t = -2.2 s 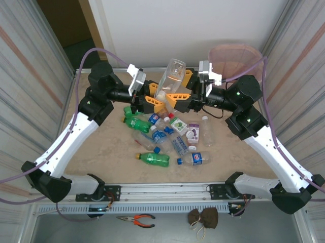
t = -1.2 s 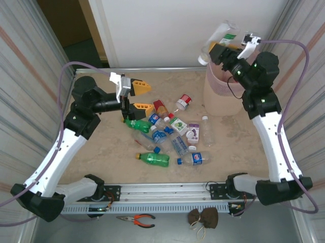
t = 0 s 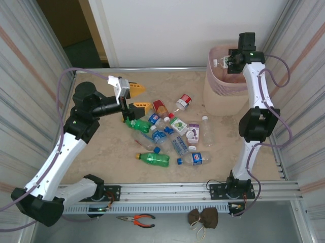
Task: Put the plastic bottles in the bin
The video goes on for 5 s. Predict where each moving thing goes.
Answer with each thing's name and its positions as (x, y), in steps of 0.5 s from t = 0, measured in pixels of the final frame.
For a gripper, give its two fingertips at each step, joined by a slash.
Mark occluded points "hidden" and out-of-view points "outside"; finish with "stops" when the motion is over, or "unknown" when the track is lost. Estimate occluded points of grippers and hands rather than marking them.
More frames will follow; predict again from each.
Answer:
clear bottle with white cap: (227, 62) (226, 69) (225, 73) hidden hidden hidden hidden hidden hidden hidden hidden
green bottle with yellow cap: (137, 124) (137, 124) (137, 124) (137, 124) (137, 124) (137, 124) (137, 124) (137, 124) (137, 124) (137, 124) (135, 116)
robot's left gripper: (146, 90)/(151, 105) (141, 90)/(148, 102) (133, 94)/(142, 98) (132, 97)/(141, 101) (132, 101)/(142, 103) (124, 106)/(135, 104) (114, 121)/(119, 112) (120, 123)/(124, 114) (123, 123)/(125, 116) (123, 122)/(125, 117) (118, 114)/(120, 110)
robot's right gripper: (231, 56)/(231, 68) (225, 68)/(225, 78) (227, 66)/(226, 80) (231, 59)/(229, 75) (236, 48)/(238, 64) (240, 48)/(248, 62) (241, 57)/(249, 71) (241, 57)/(249, 71) (243, 57)/(251, 71) (244, 57)/(252, 71) (247, 57)/(255, 71)

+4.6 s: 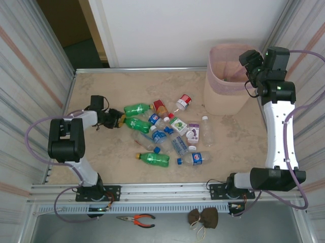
green bottle with yellow cap: (137, 124) (134, 114) (131, 105) (143, 105) (151, 110) (153, 110) (153, 110) (171, 93) (193, 71) (224, 54) (224, 66)
robot's left gripper: (123, 122)/(125, 117) (116, 111)/(118, 107) (115, 92)/(117, 90) (131, 85)/(133, 87) (144, 92)/(144, 98) (146, 92)/(146, 98) (146, 91)/(147, 97) (139, 85)/(143, 99) (136, 85)/(141, 99) (137, 86)/(142, 100) (137, 88)/(142, 101)
robot's right gripper: (245, 57)/(253, 71) (246, 56)/(254, 69) (219, 56)/(228, 59) (176, 90)/(182, 75) (157, 112)/(158, 95) (152, 118)/(152, 103) (151, 117)/(151, 106) (154, 113)/(154, 102) (189, 74)/(195, 68) (224, 50)/(232, 51) (220, 66)/(228, 68)

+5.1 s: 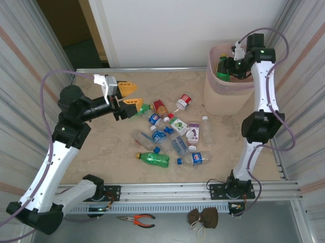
green bottle with yellow cap: (223, 69) (221, 78) (220, 81) hidden hidden hidden hidden hidden hidden hidden hidden
green bottle with yellow cap: (137, 109) (137, 109) (137, 109) (137, 109) (137, 109) (137, 109) (137, 109) (137, 109) (137, 109) (135, 103) (137, 95)
robot's left gripper: (137, 88)/(143, 101) (137, 88)/(143, 101) (136, 87)/(142, 100) (138, 88)/(144, 100) (135, 90)/(143, 95) (126, 100)/(134, 92) (123, 110)/(127, 96) (132, 118)/(131, 104) (133, 116)/(132, 106) (130, 114)/(128, 105) (133, 101)/(130, 92)
robot's right gripper: (219, 71)/(226, 73) (214, 82)/(221, 84) (207, 87)/(218, 91) (213, 77)/(224, 80) (223, 62)/(236, 65) (223, 58)/(237, 61) (222, 61)/(236, 63) (224, 61)/(238, 63) (225, 62)/(239, 64) (222, 63)/(236, 65) (191, 77)/(203, 76)

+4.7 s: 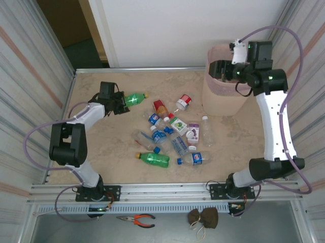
green bottle with yellow cap: (133, 100) (140, 91) (145, 83) (145, 80) (145, 79) (154, 76) (181, 65) (213, 64) (229, 73) hidden hidden
robot's left gripper: (129, 107)/(126, 98) (136, 99)/(133, 89) (142, 91)/(138, 80) (143, 87)/(139, 76) (143, 86)/(139, 76) (144, 88)/(139, 75) (143, 82)/(141, 68) (142, 86)/(146, 76) (136, 89)/(143, 81) (132, 93)/(141, 87) (134, 94)/(143, 90)
robot's right gripper: (211, 68)/(225, 68) (180, 76)/(191, 76) (163, 69)/(171, 74) (157, 70)/(161, 74) (158, 69)/(160, 72) (164, 68)/(167, 70) (189, 50)/(194, 51) (224, 44)/(230, 44) (229, 65)/(235, 65) (231, 77)/(236, 78) (225, 83)/(235, 84)

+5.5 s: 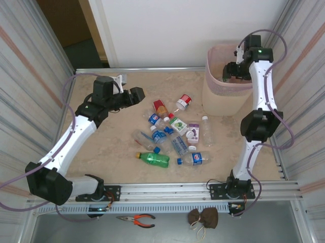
clear bottle with blue cap: (145, 141) (145, 141) (145, 141) (145, 141) (145, 141) (144, 136) (140, 124) (137, 112) (138, 103) (140, 102) (140, 101)
robot's left gripper: (136, 97)/(145, 94) (136, 109)/(146, 106) (130, 131)/(140, 124) (132, 140)/(143, 130) (136, 142)/(146, 133) (137, 140)/(145, 133) (129, 130)/(136, 123) (129, 104)/(135, 100) (132, 96)/(137, 94) (135, 95)/(139, 93) (135, 93)/(139, 92)
robot's right gripper: (226, 76)/(239, 77) (230, 69)/(243, 70) (229, 72)/(241, 73) (228, 75)/(240, 77) (228, 75)/(240, 76) (226, 75)/(239, 76) (225, 74)/(237, 75) (206, 79)/(217, 76) (165, 103)/(175, 94) (139, 108)/(151, 96) (133, 106)/(143, 96)

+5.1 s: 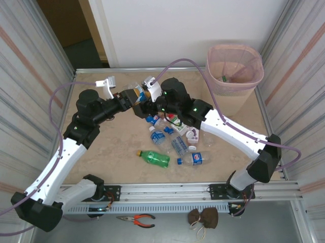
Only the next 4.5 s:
clear bottle with blue cap: (140, 101) (141, 101) (155, 90) (204, 66) (234, 58) (242, 68) (240, 79) (240, 81) (238, 81) hidden
robot's left gripper: (135, 93)/(139, 92) (134, 93)/(140, 91) (127, 93)/(136, 91) (121, 95)/(132, 95) (114, 96)/(125, 96) (111, 97)/(122, 98) (112, 99)/(122, 99) (113, 101)/(122, 101) (123, 113)/(133, 111) (123, 142)/(132, 132)
robot's right gripper: (133, 106)/(143, 96) (134, 104)/(142, 97) (149, 93)/(157, 87) (196, 63)/(207, 61) (232, 55)/(244, 55) (234, 69)/(246, 68) (233, 80)/(245, 80) (233, 79)/(246, 79) (229, 69)/(244, 68) (220, 75)/(236, 73)

